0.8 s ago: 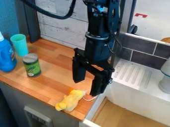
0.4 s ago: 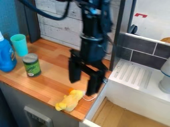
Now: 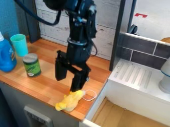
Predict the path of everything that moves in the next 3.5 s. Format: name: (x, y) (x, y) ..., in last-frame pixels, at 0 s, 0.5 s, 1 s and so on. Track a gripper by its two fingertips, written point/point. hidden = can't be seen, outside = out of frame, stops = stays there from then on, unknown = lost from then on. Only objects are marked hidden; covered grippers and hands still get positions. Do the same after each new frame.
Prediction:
yellow plush duck: (71, 100) (70, 100) (69, 96) (67, 79) (65, 53) (66, 58) (66, 61) (62, 63)
black robot gripper: (61, 79)/(75, 91) (65, 92)/(79, 103) (66, 92)/(78, 100) (65, 76)/(76, 83) (62, 51)/(73, 56) (63, 57)/(74, 60) (60, 58)/(72, 61) (52, 52)/(67, 55)

